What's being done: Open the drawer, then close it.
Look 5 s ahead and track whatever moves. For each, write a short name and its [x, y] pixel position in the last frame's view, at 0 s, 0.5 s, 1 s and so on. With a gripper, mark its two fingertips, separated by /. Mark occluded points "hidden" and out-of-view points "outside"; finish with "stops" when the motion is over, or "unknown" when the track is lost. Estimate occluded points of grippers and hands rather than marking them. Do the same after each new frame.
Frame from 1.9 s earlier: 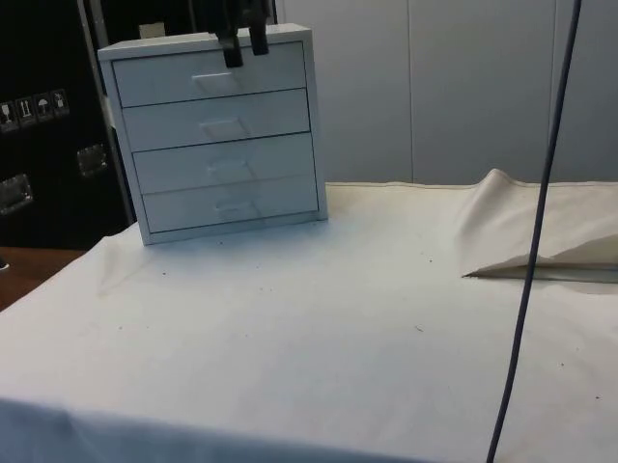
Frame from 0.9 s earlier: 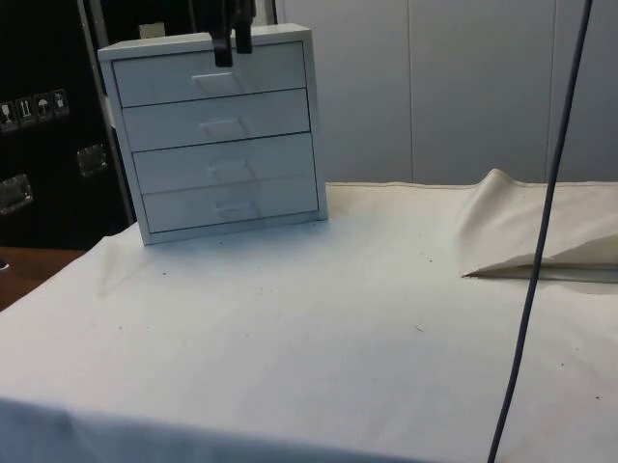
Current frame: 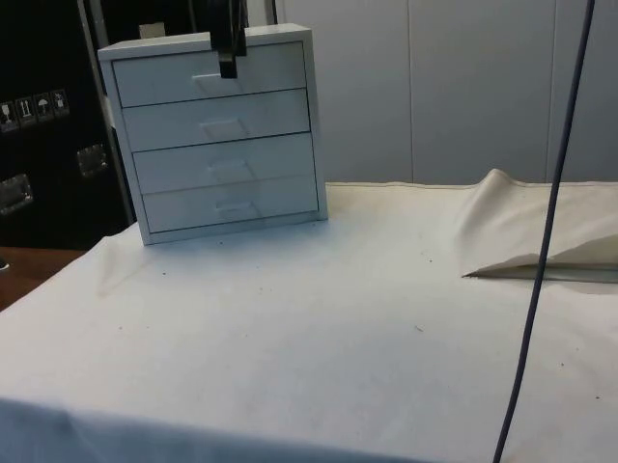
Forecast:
black two-finger gripper: [229, 76]/[239, 55] [224, 82]/[231, 58] [218, 88]/[223, 61] [214, 94]/[217, 65] [212, 100]/[214, 70] [210, 106]/[211, 76] [209, 110]/[210, 80] [211, 112]/[212, 83] [213, 113]/[213, 86] [213, 107]/[214, 86] [211, 92]/[212, 84]

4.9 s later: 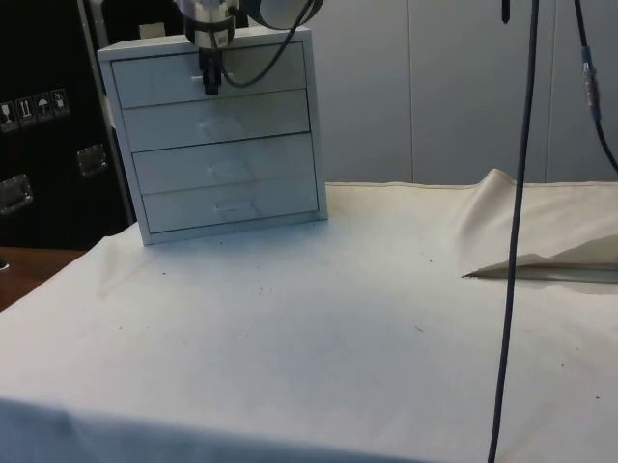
white metal drawer: [210, 74] [209, 75] [207, 78] [207, 82] [207, 85] [207, 87] [208, 91] [209, 97] [210, 102] stops
black two-finger gripper: [211, 93]/[212, 84] [211, 92]/[212, 84] [208, 95]/[209, 87] [209, 99]/[209, 91] [209, 105]/[209, 96] [210, 110]/[209, 101] [210, 116]/[209, 107] [206, 125]/[206, 116] [204, 137]/[203, 118] [201, 160]/[201, 124] [201, 192]/[200, 154]

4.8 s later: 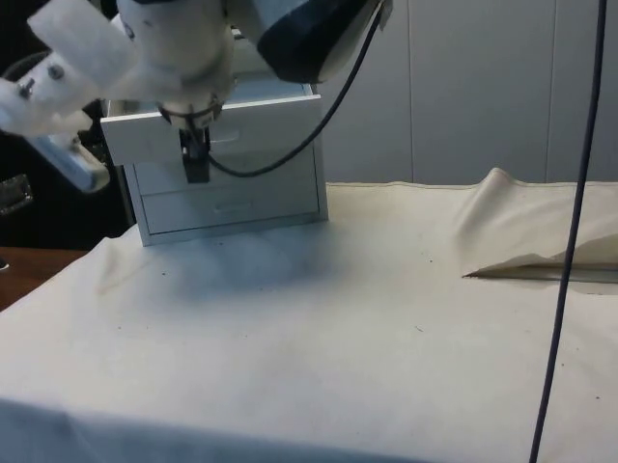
white metal drawer: [211, 105] [211, 105] [211, 105] [212, 105] [213, 105] [214, 104] [214, 98] [213, 90] [211, 84] [210, 79] [210, 75]
black two-finger gripper: [198, 180]/[198, 143] [204, 209]/[204, 171] [204, 207]/[204, 183] [204, 197]/[205, 187] [209, 181]/[210, 171] [214, 164]/[215, 156] [217, 147]/[218, 139] [217, 131]/[218, 123] [214, 117]/[215, 111] [211, 107]/[212, 100] [207, 99]/[208, 92]

